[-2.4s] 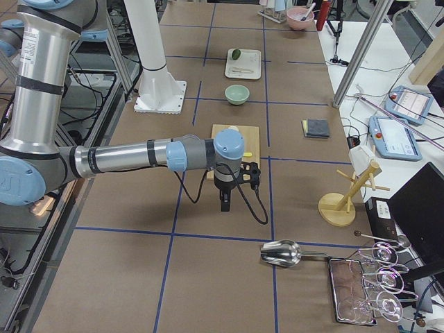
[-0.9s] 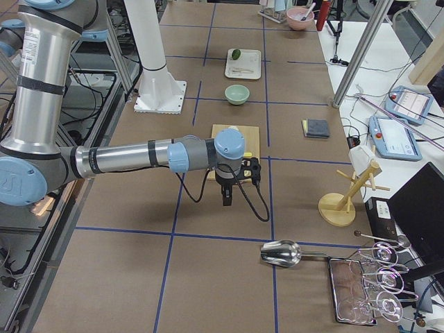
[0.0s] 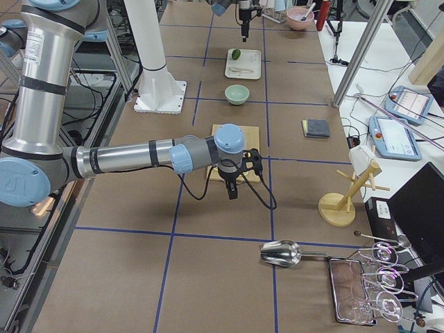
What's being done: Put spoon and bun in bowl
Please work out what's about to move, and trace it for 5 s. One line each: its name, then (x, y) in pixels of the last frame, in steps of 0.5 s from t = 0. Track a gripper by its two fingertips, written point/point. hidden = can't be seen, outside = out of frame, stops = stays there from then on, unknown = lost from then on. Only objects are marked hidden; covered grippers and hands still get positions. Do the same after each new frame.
white spoon: (242, 70) (242, 70) (242, 70) (242, 70) (242, 70) (244, 70) (245, 75) (245, 86) (243, 93) stops
robot's left gripper: (246, 38)/(244, 43) (244, 59)/(243, 66) (244, 63)/(242, 70) (244, 66)/(243, 72) (244, 69)/(244, 72) (246, 70)/(245, 71) (249, 75)/(249, 76) (248, 89)/(248, 90) (245, 86)/(245, 90) (253, 64)/(252, 68) (259, 44)/(258, 48)
robot's right gripper: (227, 174)/(231, 195) (227, 176)/(231, 198) (227, 177)/(231, 199) (227, 178)/(230, 199) (226, 178)/(230, 199) (226, 175)/(229, 196) (226, 173)/(230, 195) (226, 172)/(230, 194) (225, 166)/(228, 186) (230, 136)/(231, 154) (230, 111)/(229, 126)

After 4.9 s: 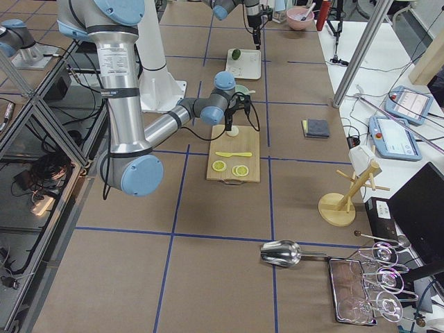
white round bun: (232, 131) (232, 131) (232, 131) (232, 131) (232, 131) (232, 131) (232, 131) (232, 132) (233, 125) (236, 101) (239, 85)
robot's left gripper: (258, 47)/(257, 51) (260, 43)/(259, 47) (259, 43)/(259, 48) (259, 43)/(259, 48) (259, 43)/(259, 48) (259, 43)/(259, 48) (259, 43)/(259, 48) (259, 43)/(259, 48) (260, 42)/(259, 47) (260, 39)/(259, 43) (261, 33)/(259, 39)
robot's right gripper: (230, 115)/(229, 131) (230, 113)/(229, 126) (230, 119)/(229, 131) (230, 121)/(229, 133) (231, 124)/(230, 134) (233, 124)/(232, 134) (233, 126)/(232, 135) (233, 128)/(232, 135) (233, 125)/(232, 127) (237, 99)/(236, 100) (239, 83)/(238, 84)

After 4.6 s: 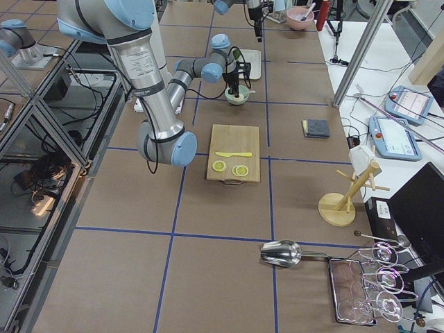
white round bun: (237, 96) (238, 84) (235, 89) (234, 93) (234, 96) stops
robot's left gripper: (260, 38)/(259, 42) (261, 33)/(259, 39) (261, 32)/(259, 39) (260, 32)/(258, 39) (263, 20)/(260, 28) (264, 1)/(259, 8) outside outside outside stops
robot's right gripper: (237, 95)/(237, 96) (239, 82)/(238, 83) (235, 87)/(235, 88) (236, 86)/(233, 94) (241, 92)/(237, 105) (247, 127)/(248, 142) (248, 167)/(253, 186) (231, 193)/(235, 216) stops

